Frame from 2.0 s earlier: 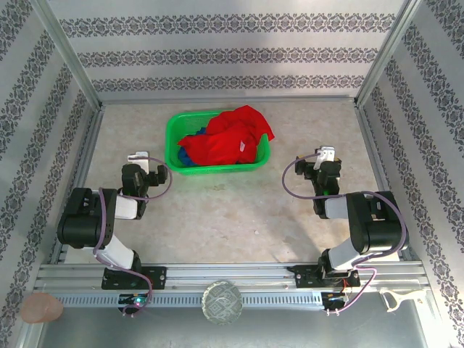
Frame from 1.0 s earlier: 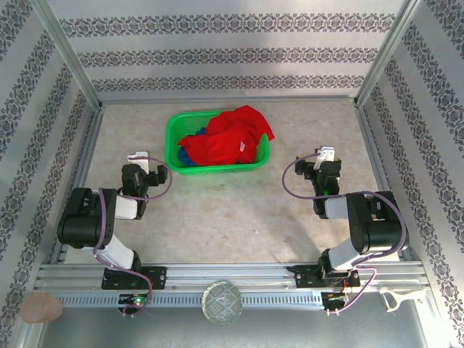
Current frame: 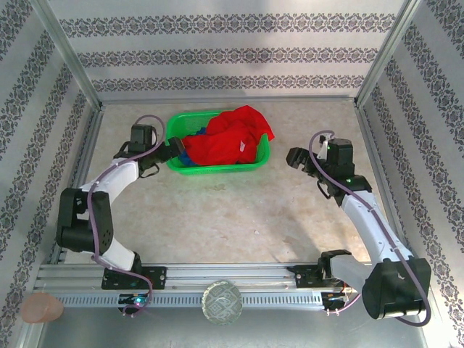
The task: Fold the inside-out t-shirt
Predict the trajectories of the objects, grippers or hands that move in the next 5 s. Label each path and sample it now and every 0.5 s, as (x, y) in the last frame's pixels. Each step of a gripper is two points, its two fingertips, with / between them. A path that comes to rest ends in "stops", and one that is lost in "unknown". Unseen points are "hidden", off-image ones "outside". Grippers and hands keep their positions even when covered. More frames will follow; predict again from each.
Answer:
green plastic basket: (217, 142) (258, 131) (279, 126) (292, 125) (311, 130) (311, 129) (318, 127) (324, 125) (330, 124) (336, 123) (337, 123)
red t-shirt: (229, 138) (271, 127) (290, 123) (302, 124) (320, 130) (323, 130) (330, 129) (336, 128) (339, 128) (343, 127) (334, 105)
blue garment: (203, 147) (243, 134) (263, 129) (273, 128) hidden hidden hidden hidden hidden (323, 124) (325, 126)
robot's left gripper: (159, 156)/(179, 147) (206, 140)/(225, 133) (216, 135)/(236, 127) (252, 150)/(271, 143) (267, 134)/(285, 126) (247, 132)/(267, 125) (198, 144)/(217, 135) (191, 151)/(210, 142) (194, 159)/(213, 149) (198, 157)/(216, 148) (192, 154)/(212, 145)
robot's right gripper: (292, 154)/(313, 163) (292, 161)/(314, 171) (318, 140)/(341, 154) (324, 145)/(345, 159) (329, 163)/(349, 180) (287, 136)/(307, 146) (231, 132)/(251, 136) (266, 113)/(284, 122) (301, 94)/(319, 108) (334, 125)/(348, 139) (328, 99)/(328, 99)

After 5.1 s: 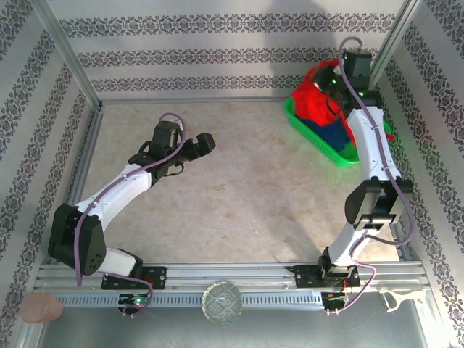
red t-shirt: (331, 100) (224, 107) (215, 155) (215, 155) (219, 156) (234, 159) (254, 163) (274, 167) (274, 167) (251, 163) (226, 163)
robot's left gripper: (192, 151)/(212, 142) (194, 142)/(214, 134) (167, 151)/(188, 142) (168, 168)/(190, 160) (166, 166)/(188, 158) (167, 165)/(189, 157) (181, 167)/(201, 159) (208, 163)/(229, 157) (234, 158)/(240, 155) (226, 136)/(227, 135) (192, 139)/(192, 139)
robot's right gripper: (315, 76)/(316, 77) (246, 87)/(250, 89) (245, 145)/(257, 148) (232, 164)/(249, 159) (239, 154)/(239, 154) (274, 109)/(274, 109) (244, 140)/(252, 142) (280, 130)/(292, 135) (303, 148)/(316, 156) (303, 148)/(315, 156) (277, 142)/(290, 148)

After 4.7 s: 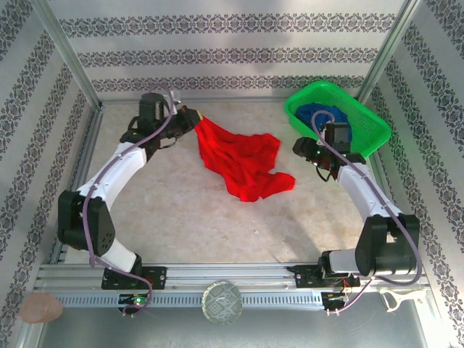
red t-shirt: (242, 161) (215, 165) (215, 165) (218, 130) (237, 103) (234, 114) (218, 141) (228, 165) (228, 163) (229, 144) (234, 112)
robot's left gripper: (202, 118)/(202, 118) (192, 146)/(192, 146) (191, 148)/(191, 148) (170, 121)/(170, 121) (141, 61)/(141, 61) (146, 74)/(146, 74) (147, 116)/(147, 116) (151, 161)/(152, 161) (151, 161)/(151, 161) (137, 108)/(137, 108) (109, 65)/(109, 65)
robot's right gripper: (297, 147)/(310, 154) (260, 135)/(274, 141) (226, 133)/(239, 138) (244, 116)/(244, 116) (298, 44)/(298, 44) (285, 88)/(286, 88) (257, 134)/(264, 136) (277, 166)/(292, 173) (262, 160)/(271, 163) (286, 101)/(286, 102) (345, 54)/(345, 54)

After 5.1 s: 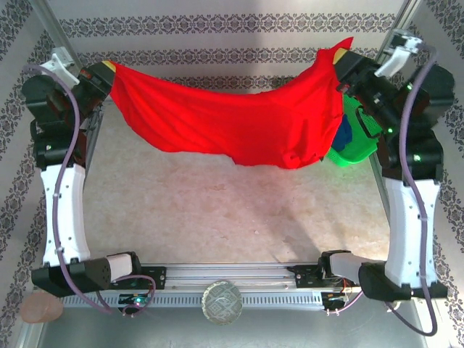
red t-shirt: (239, 116) (213, 100) (208, 100) (216, 123) (226, 150) (226, 153) (224, 154) (221, 157) (217, 161) (217, 161) (212, 163)
robot's left gripper: (111, 65)/(111, 65) (127, 52)/(127, 52) (119, 37)/(119, 37) (187, 180)/(187, 180) (175, 184)/(190, 177) (178, 145)/(196, 134) (167, 147)/(182, 135) (156, 180)/(169, 164) (165, 176)/(179, 161) (195, 119)/(212, 110) (200, 128)/(216, 119)
robot's right gripper: (339, 52)/(339, 52) (286, 19)/(286, 19) (281, 34)/(281, 34) (279, 169)/(281, 170) (296, 154)/(306, 161) (241, 153)/(251, 157) (229, 166)/(238, 172) (240, 163)/(249, 169) (248, 146)/(257, 151) (248, 144)/(257, 148) (230, 166)/(240, 170)

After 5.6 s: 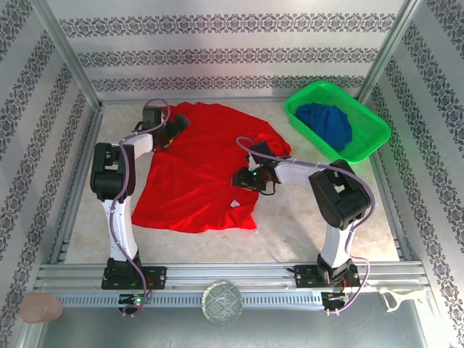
red t-shirt: (205, 166) (210, 165) (210, 165) (210, 165) (210, 165) (210, 164) (211, 162) (212, 159) (212, 157) (217, 168) (217, 168)
robot's left gripper: (172, 139)/(186, 125) (174, 138)/(189, 125) (179, 164)/(199, 158) (173, 200)/(197, 199) (174, 200)/(197, 199) (199, 206)/(221, 220) (210, 196)/(230, 211) (234, 172)/(234, 173) (233, 177)/(234, 177) (245, 167)/(245, 167) (247, 168)/(247, 169)
robot's right gripper: (235, 184)/(244, 187) (258, 168)/(267, 172) (261, 210)/(272, 214) (243, 214)/(255, 218) (246, 214)/(246, 214) (243, 194)/(244, 194) (245, 192)/(246, 192) (252, 197)/(257, 199) (230, 206)/(230, 206) (225, 199)/(225, 199) (228, 208)/(228, 208)

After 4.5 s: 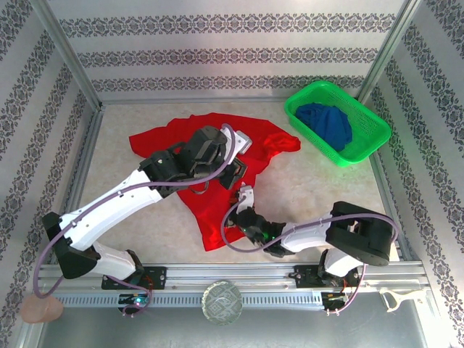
red t-shirt: (217, 168) (217, 168) (217, 165) (217, 162) (218, 162) (218, 162) (217, 162) (217, 157) (227, 157) (232, 155) (231, 150)
robot's left gripper: (245, 167)/(245, 167) (247, 168)/(247, 169) (241, 167)/(242, 167) (239, 168)/(239, 168) (233, 163)/(233, 163) (235, 160)/(236, 160) (239, 153)/(239, 153) (240, 154)/(240, 154) (239, 151)/(239, 152) (242, 143)/(242, 143) (264, 140)/(264, 140)
robot's right gripper: (225, 199)/(226, 199) (228, 208)/(228, 208) (233, 184)/(233, 184) (237, 177)/(237, 177) (231, 172)/(233, 172) (214, 182)/(214, 182) (219, 193)/(219, 193) (216, 168)/(216, 168) (235, 164)/(235, 164) (218, 159)/(218, 159) (214, 143)/(226, 147)

